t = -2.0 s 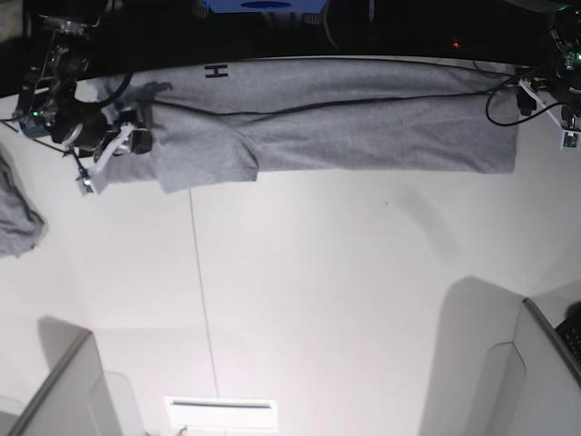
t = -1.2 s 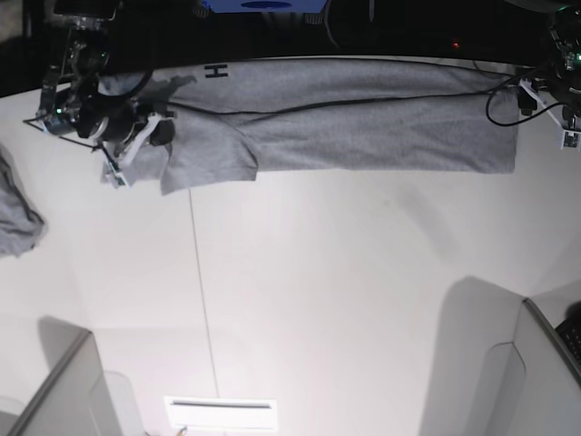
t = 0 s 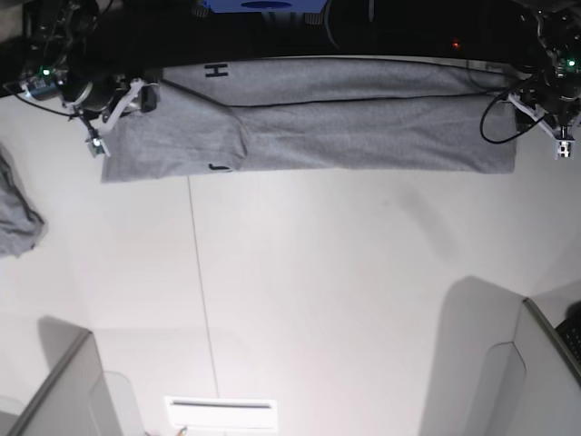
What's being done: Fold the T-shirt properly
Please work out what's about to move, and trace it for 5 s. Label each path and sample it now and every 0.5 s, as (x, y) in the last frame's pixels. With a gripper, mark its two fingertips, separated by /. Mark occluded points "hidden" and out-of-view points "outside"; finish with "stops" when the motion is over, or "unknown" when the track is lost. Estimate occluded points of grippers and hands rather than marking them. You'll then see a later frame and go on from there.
grey T-shirt with black lettering: (307, 119) (307, 119) (304, 172) (304, 175) (304, 176) (304, 176) (304, 176) (331, 171) (335, 169) (319, 169) (309, 169)
robot's left gripper: (543, 128)/(519, 127) (508, 130)/(508, 130) (499, 169)/(499, 169) (525, 198)/(525, 198) (548, 156)/(523, 161) (512, 162)/(478, 169) (495, 162)/(491, 164) (533, 157)/(530, 158) (523, 175)/(519, 175) (456, 172)/(452, 170) (404, 167)/(400, 165)
robot's right gripper: (152, 113)/(133, 115) (146, 130)/(146, 130) (138, 187)/(138, 187) (131, 223)/(131, 223) (152, 187)/(151, 187) (152, 174)/(152, 174) (153, 169)/(153, 169) (173, 151)/(173, 151) stops

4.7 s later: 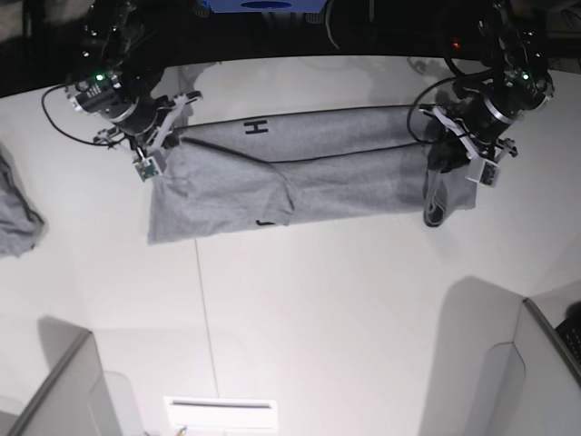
grey T-shirt with black lettering: (312, 169) (307, 169) (303, 169) stops
robot's left gripper: (436, 168)/(432, 167) (395, 166)/(391, 164) (376, 167)/(372, 165) (368, 164)/(364, 162) (368, 170)/(365, 168) (368, 169)/(365, 167) (371, 170)/(361, 165) (349, 161)/(323, 144) (492, 157)/(492, 157) (564, 96)/(564, 96) (561, 95)/(561, 95)
robot's right gripper: (175, 150)/(174, 150) (175, 149)/(174, 149) (175, 149)/(174, 149) (175, 149)/(174, 149) (175, 149)/(174, 149) (175, 149)/(174, 149) (175, 149)/(174, 149) (175, 149)/(174, 149) (155, 169)/(155, 169) (153, 204)/(125, 198) (193, 194)/(169, 188)

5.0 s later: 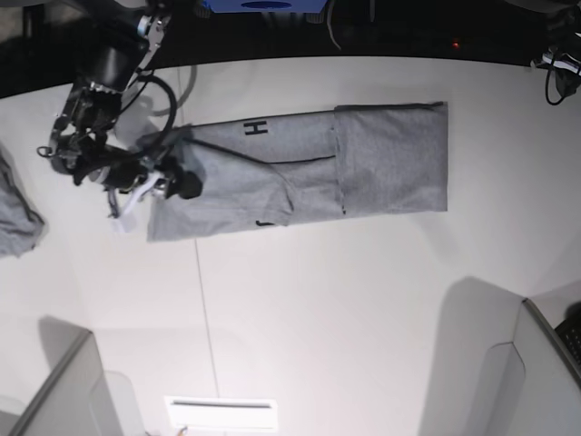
grey T-shirt with black lettering: (299, 169) (303, 167) (296, 170) (282, 177) (269, 183) (292, 183) (309, 182) (316, 179) (324, 176) stops
robot's left gripper: (561, 95)/(561, 95) (536, 104)/(536, 104) (499, 152)/(499, 152) (417, 167)/(417, 167) (377, 173)/(377, 173) (388, 166)/(388, 166) (414, 161)/(414, 161) (423, 147)/(423, 147) (425, 145)/(425, 145) (451, 131)/(451, 131) (495, 113)/(495, 113)
robot's right gripper: (193, 194)/(169, 188) (211, 192)/(191, 189) (182, 189)/(180, 189) (145, 215)/(143, 214) (183, 224)/(181, 224) (260, 222)/(257, 222) (298, 212)/(295, 212) (328, 196)/(325, 197) (338, 193)/(335, 194) (333, 184)/(330, 184) (384, 187)/(353, 190)

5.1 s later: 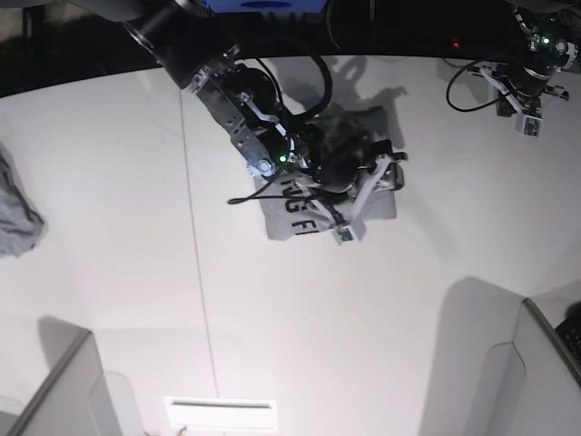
grey T-shirt with black lettering: (327, 173) (336, 170) (336, 170) (336, 170) (336, 170) (334, 169) (318, 165) (297, 156) (297, 154) (280, 168) (269, 175)
robot's left gripper: (498, 113)/(498, 113) (498, 114)/(498, 114) (473, 141)/(472, 141) (439, 159)/(404, 159) (401, 173)/(368, 176) (377, 161)/(373, 161) (357, 179)/(353, 177) (328, 189)/(325, 183) (315, 198)/(316, 192) (285, 206)/(284, 199) (277, 205)/(277, 199)
robot's right gripper: (396, 189)/(364, 194) (425, 177)/(395, 189) (285, 205)/(285, 205) (258, 185)/(257, 185) (261, 186)/(261, 187) (203, 179)/(203, 179) (156, 149)/(156, 149) (130, 135)/(130, 135) (138, 125)/(138, 125) stops

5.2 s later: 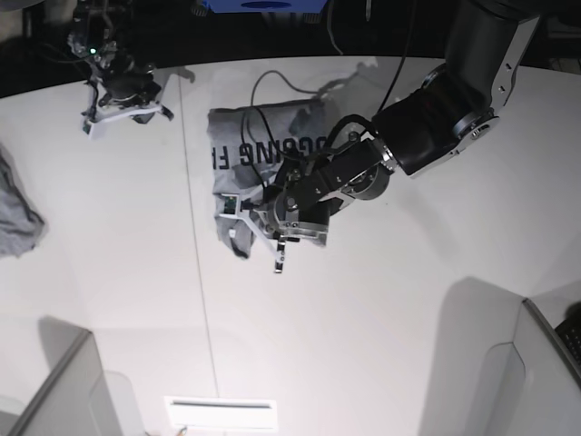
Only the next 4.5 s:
robot's left gripper: (275, 205)/(276, 199) (274, 207)/(275, 200) (262, 240)/(270, 199) (256, 333)/(253, 284) (353, 233)/(353, 233) (377, 106)/(377, 105) (440, 50)/(439, 50) (399, 15)/(399, 14) outside (358, 12)/(358, 11)
robot's right gripper: (141, 124)/(141, 124) (141, 124)/(141, 124) (142, 127)/(142, 127) (143, 133)/(143, 133) (127, 154)/(127, 154) (134, 124)/(133, 124) (148, 33)/(148, 33) outside (196, 13)/(196, 13) (204, 7)/(204, 7)

